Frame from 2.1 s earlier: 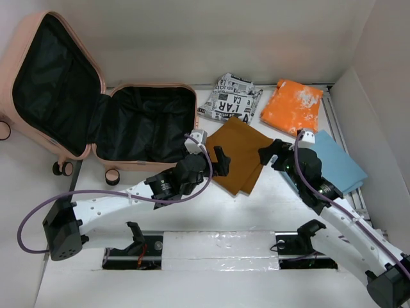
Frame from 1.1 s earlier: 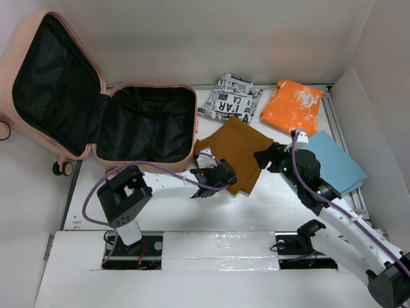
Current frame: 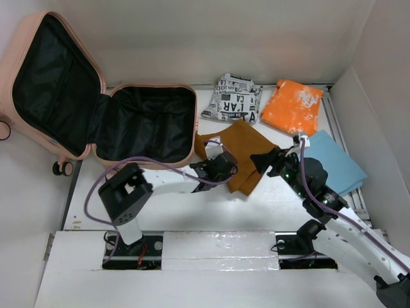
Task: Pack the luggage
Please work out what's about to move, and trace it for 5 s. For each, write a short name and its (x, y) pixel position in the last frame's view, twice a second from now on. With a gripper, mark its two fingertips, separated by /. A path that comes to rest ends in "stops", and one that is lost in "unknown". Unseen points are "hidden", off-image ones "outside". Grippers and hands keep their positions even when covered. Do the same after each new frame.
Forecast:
brown folded cloth: (238, 155) (219, 137) (186, 104) (157, 121) (154, 125) stops
newspaper-print cloth: (234, 100) (234, 100) (234, 100) (234, 100) (234, 100) (234, 100) (234, 100) (234, 100) (234, 103) (233, 109) (233, 112)
robot's left gripper: (226, 170)/(228, 170) (209, 117)/(212, 117) (165, 82)/(167, 81) (125, 120)/(127, 119) (103, 102)/(116, 93) (198, 99)/(202, 98) (237, 106)/(239, 106) (230, 117)/(240, 113) (234, 120)/(240, 117) (231, 127)/(233, 126) (212, 139)/(222, 136)
robot's right gripper: (251, 155)/(262, 154) (249, 150)/(260, 149) (248, 149)/(258, 148) (247, 151)/(257, 149) (246, 151)/(258, 150) (265, 144)/(266, 144) (268, 146)/(274, 147) (263, 150)/(269, 151) (260, 153)/(266, 153) (260, 153)/(266, 153) (256, 154)/(262, 153)

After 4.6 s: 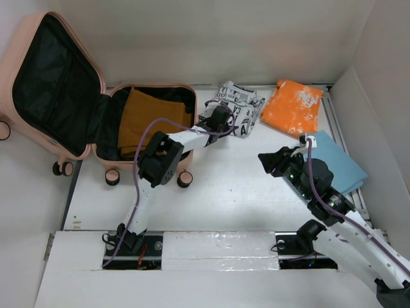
newspaper-print cloth: (233, 110) (234, 113) (234, 115) (233, 116) (234, 114) (236, 112) (237, 110) (233, 108) (193, 115) (164, 123) (150, 130)
robot's left gripper: (227, 130)/(229, 130) (211, 136)/(221, 131) (217, 135)/(224, 128) (215, 142)/(223, 134) (218, 133)/(225, 125) (222, 129)/(229, 122) (225, 126)/(227, 124) (219, 107)/(222, 107) (174, 105)/(176, 105) (123, 113)/(125, 112) (148, 92)/(162, 87)
robot's right gripper: (259, 153)/(265, 153) (255, 153)/(261, 153) (255, 154)/(261, 153) (254, 155)/(260, 154) (254, 155)/(259, 154) (254, 155)/(259, 154) (255, 155)/(261, 154) (252, 156)/(257, 154) (250, 156)/(255, 154) (250, 160)/(255, 157) (251, 158)/(262, 155)

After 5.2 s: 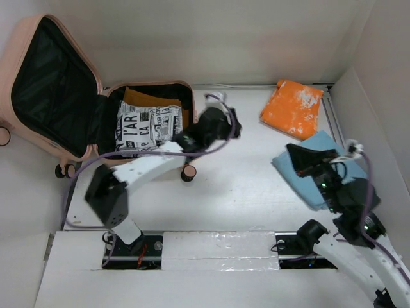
light blue folded cloth: (320, 169) (320, 169) (320, 169) (282, 164) (251, 159) (253, 159) (251, 160) (196, 117) (153, 117) stops
orange tie-dye cloth: (293, 108) (293, 108) (293, 108) (287, 107) (283, 106) stops
robot's left gripper: (226, 126)/(240, 126) (269, 163)/(283, 165) (278, 160)/(280, 160) (239, 142)/(242, 142) (214, 146)/(226, 146) (223, 154)/(231, 153) (227, 153)/(230, 153) (174, 101)/(177, 100) (117, 119)/(119, 117) (131, 98)/(143, 91) (237, 120)/(249, 119)
robot's right gripper: (287, 143)/(288, 143) (284, 140)/(289, 140) (275, 141)/(280, 141) (270, 139)/(275, 138) (265, 142)/(271, 142) (260, 145)/(267, 145) (260, 145)/(267, 144) (262, 145)/(269, 144) (258, 149)/(265, 148) (252, 149)/(266, 148) (286, 126)/(290, 128)

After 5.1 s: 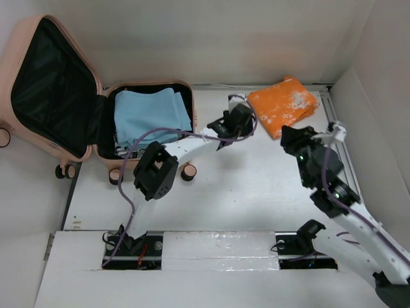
orange tie-dye cloth: (283, 106) (283, 106) (283, 106) (271, 122) (263, 139) (263, 138) (257, 133) (185, 91) (150, 111) stops
robot's left gripper: (237, 127)/(249, 126) (238, 148)/(251, 148) (230, 155)/(242, 156) (235, 144)/(248, 142) (232, 155)/(243, 151) (237, 147)/(245, 143) (232, 131)/(234, 131) (163, 73)/(166, 73) (114, 126)/(121, 119) (67, 128)/(77, 114) (36, 138)/(47, 118)
robot's right gripper: (284, 125)/(289, 127) (287, 123)/(298, 132) (279, 127)/(281, 128) (266, 144)/(266, 144) (252, 158)/(260, 161) (261, 153)/(269, 155) (259, 153)/(266, 153) (256, 154)/(263, 154) (252, 156)/(261, 154) (247, 159)/(247, 159) (240, 165)/(245, 162)

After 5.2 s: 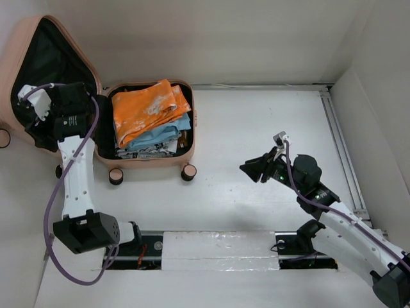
pink suitcase: (95, 105) (96, 104) (120, 109) (145, 116) (145, 117) (145, 117) (150, 118) (167, 120) (200, 129) (219, 138) (222, 139)
robot's left gripper: (36, 144)/(47, 126) (29, 139)/(32, 134) (113, 112)/(116, 111) (171, 128)/(188, 134) (115, 79)/(127, 70) (71, 91)/(79, 80) (86, 106)/(92, 99) (113, 123)/(118, 116) (145, 139)/(150, 132) (165, 170)/(178, 165) (147, 88)/(159, 77)
robot's right gripper: (240, 166)/(244, 162) (239, 166)/(244, 162) (237, 168)/(242, 164) (238, 161)/(244, 159) (231, 146)/(231, 146) (219, 133)/(219, 133) (212, 123)/(212, 123) (214, 118)/(214, 118) (250, 119)/(250, 119) (250, 86)/(250, 86) (294, 106)/(294, 106)

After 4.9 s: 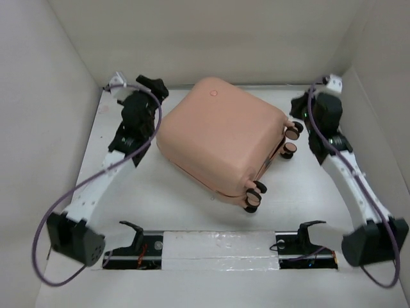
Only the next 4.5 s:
pink suitcase: (222, 139) (222, 139) (214, 132) (214, 128) (217, 126) (217, 126) (217, 126) (217, 126) (221, 126) (233, 126)
robot's left gripper: (147, 93)/(160, 81) (162, 118)/(171, 110) (147, 145)/(155, 137) (162, 161)/(170, 155) (168, 173)/(177, 168) (177, 172)/(187, 168) (182, 170)/(188, 168) (183, 170)/(188, 168) (189, 170)/(194, 168) (201, 171)/(207, 169)
robot's right gripper: (292, 99)/(292, 99) (282, 159)/(282, 159) (255, 121)/(255, 121) (236, 75)/(244, 74) (242, 170)/(244, 168) (241, 176)/(244, 173) (234, 177)/(238, 174) (237, 173)/(237, 173) (236, 184)/(236, 184) (222, 189)/(222, 189)

